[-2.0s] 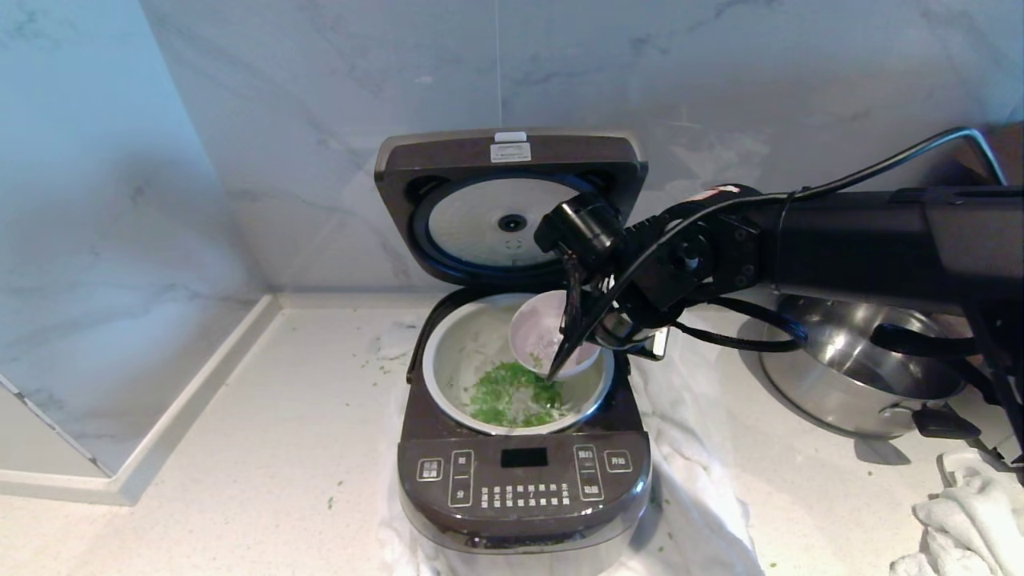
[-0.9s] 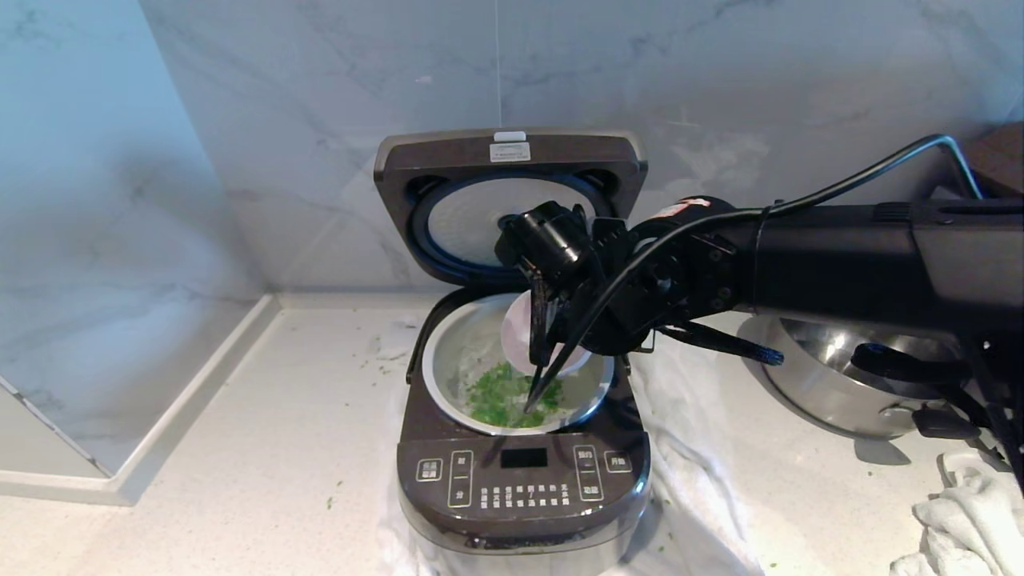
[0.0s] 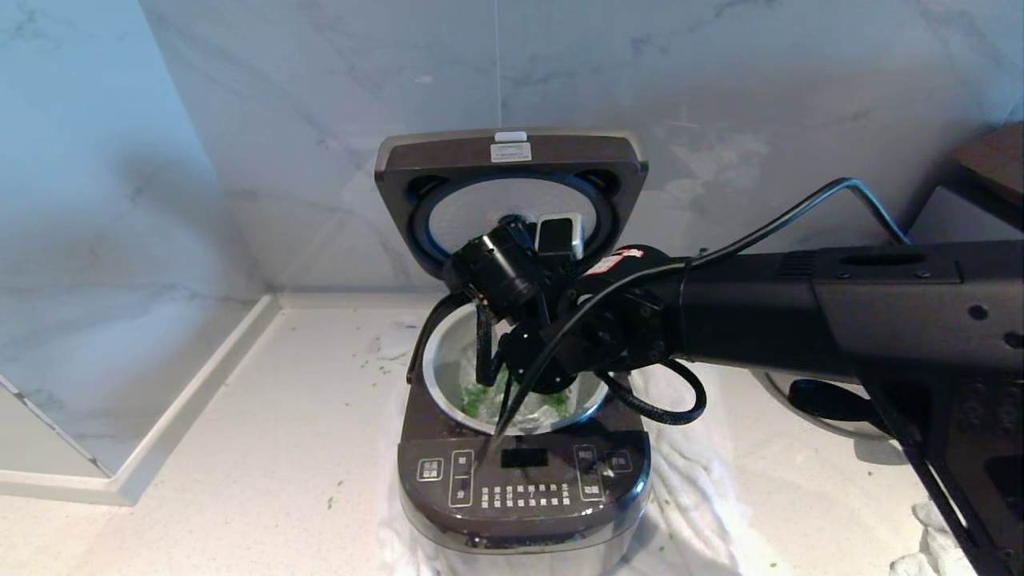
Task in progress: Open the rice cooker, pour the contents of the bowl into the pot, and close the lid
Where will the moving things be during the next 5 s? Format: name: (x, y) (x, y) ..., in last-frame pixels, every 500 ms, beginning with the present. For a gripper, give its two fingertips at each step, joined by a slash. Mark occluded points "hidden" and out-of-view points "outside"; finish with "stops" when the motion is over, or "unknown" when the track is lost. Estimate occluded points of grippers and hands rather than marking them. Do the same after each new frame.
pink bowl: (539, 325) (535, 320) (532, 313) (531, 318) (533, 317) (533, 317) (541, 307) (580, 332) (673, 355) (837, 466) (907, 506)
robot's right gripper: (577, 301)/(578, 301) (579, 300)/(580, 300) (569, 291)/(570, 291) (570, 301)/(571, 300) (573, 297)/(574, 297) (573, 296)/(575, 296) (574, 272)/(576, 272) (614, 300)/(615, 300) (727, 350)/(729, 350) (884, 465)/(886, 465) (966, 537)/(968, 538)

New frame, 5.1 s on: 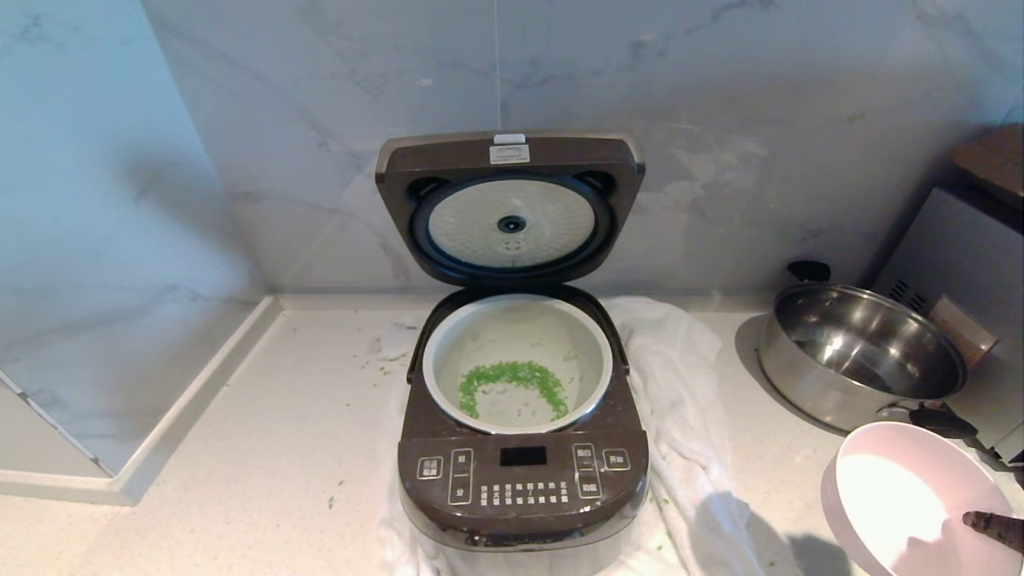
pink bowl: (918, 510) (931, 431) (912, 470) (871, 487) (845, 484) (833, 490) stops
robot's right gripper: (967, 520)/(969, 521) (992, 420)/(994, 421) (955, 496)/(957, 497) (907, 498)/(909, 499) (874, 493)/(876, 493) (860, 493)/(879, 504) (852, 461)/(908, 493) (864, 413)/(937, 458) (894, 412)/(907, 420) (897, 380)/(898, 381) (885, 241)/(886, 242)

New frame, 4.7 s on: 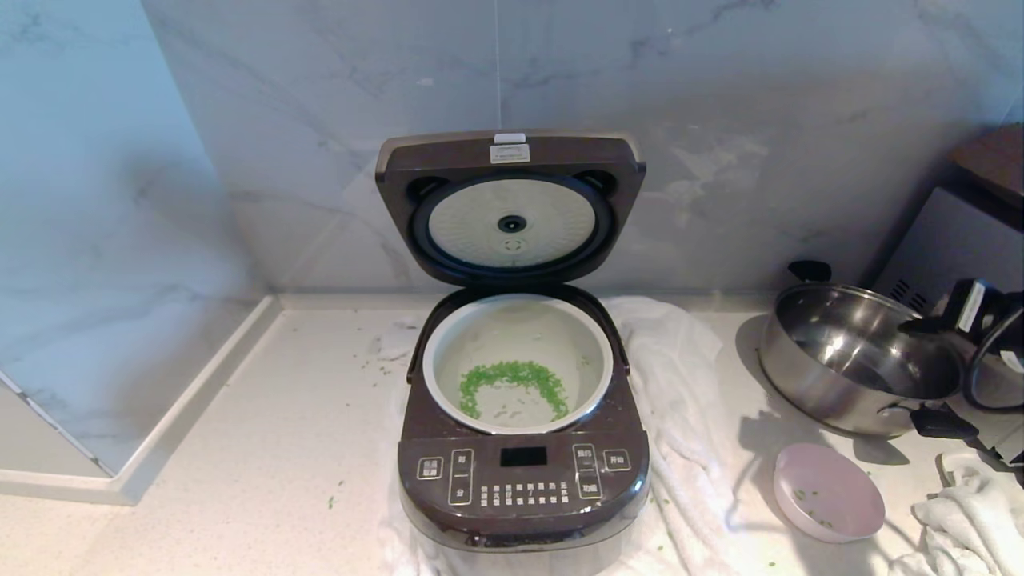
brown rice cooker lid: (512, 208) (512, 208) (512, 208) (512, 208) (512, 219) (514, 259) (516, 300) (517, 329) (518, 330) (515, 280) (512, 229)
robot's right gripper: (899, 326)/(901, 327) (845, 178)/(846, 178) (737, 127)/(738, 128) (662, 117)/(662, 118) (611, 149)/(611, 150) (603, 207)/(603, 208) (590, 280)/(591, 281) (614, 342)/(615, 342) (611, 388)/(611, 388) (615, 414)/(615, 414) (611, 411)/(612, 411)

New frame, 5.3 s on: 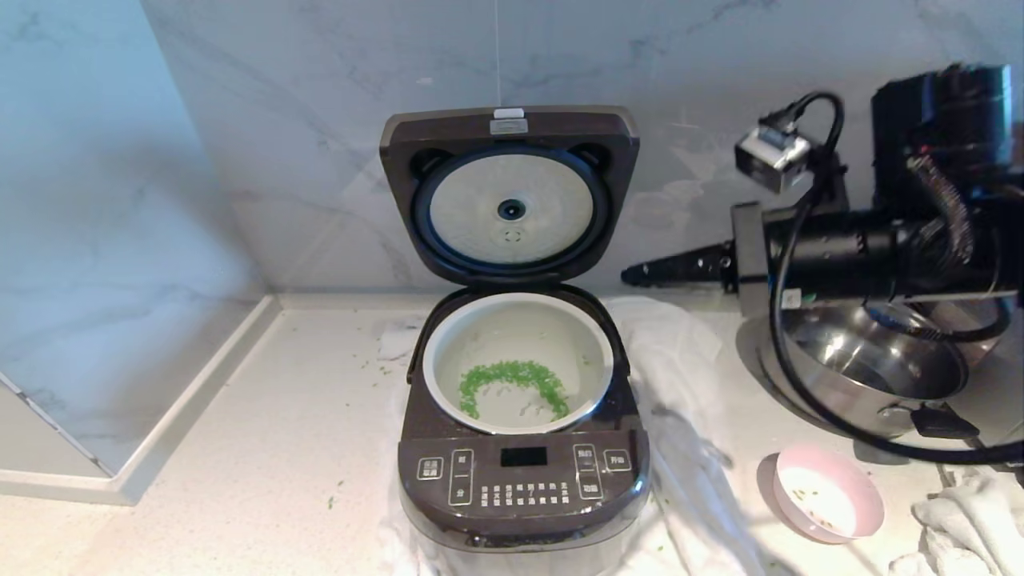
robot's right gripper: (630, 270)/(631, 271) (701, 30)/(701, 31) (678, 84)/(678, 84) (650, 136)/(650, 136) (612, 183)/(612, 183) (621, 219)/(622, 219) (641, 39)/(642, 40) (576, 116)/(577, 116) (553, 113)/(555, 113) (552, 162)/(553, 162) (545, 224)/(547, 224)

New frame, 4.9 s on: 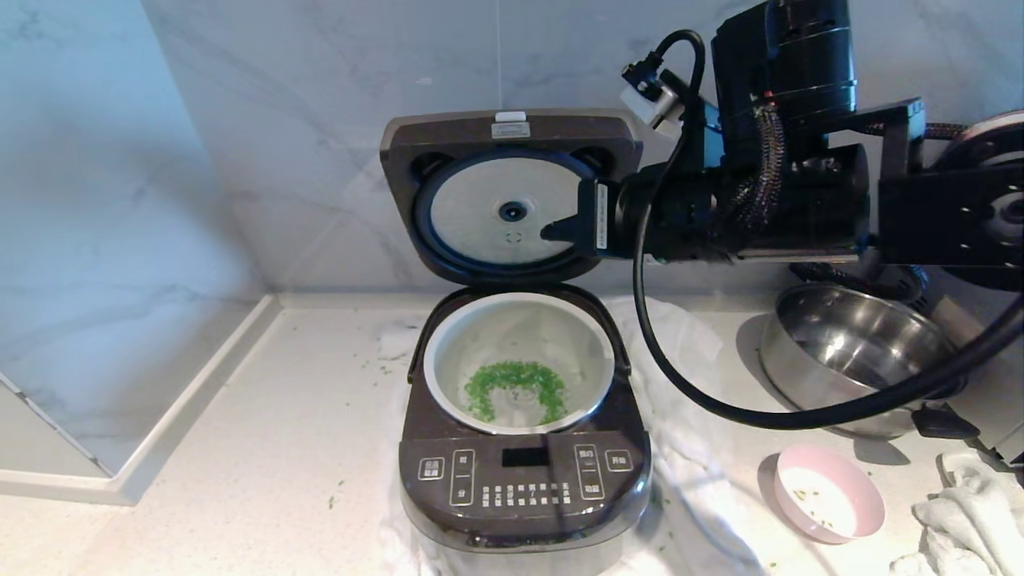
brown rice cooker lid: (512, 197) (509, 197) (510, 197) (510, 197) (512, 221) (514, 248) (515, 280) (518, 309) (519, 327) (520, 343) (520, 355)
robot's right gripper: (545, 228)/(546, 229) (569, 100)/(571, 100) (625, 59)/(627, 59) (592, 97)/(594, 96) (601, 146)/(602, 146) (606, 196)/(607, 196) (606, 240)/(607, 240) (609, 301)/(610, 301) (615, 342)/(616, 342) (613, 386)/(614, 386) (610, 408)/(611, 409)

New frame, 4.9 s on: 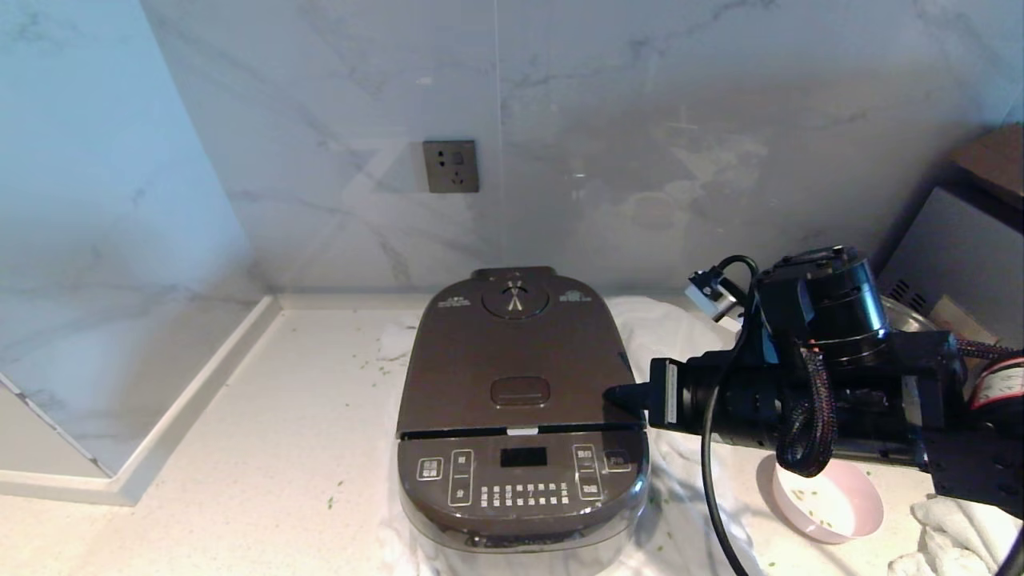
robot's right gripper: (610, 401)/(612, 401) (608, 412)/(609, 412) (590, 394)/(591, 394) (621, 427)/(622, 427) (609, 462)/(611, 462) (591, 472)/(592, 472) (605, 478)/(607, 478) (620, 473)/(622, 473) (613, 481)/(615, 481) (625, 422)/(626, 422) (776, 350)/(777, 350)

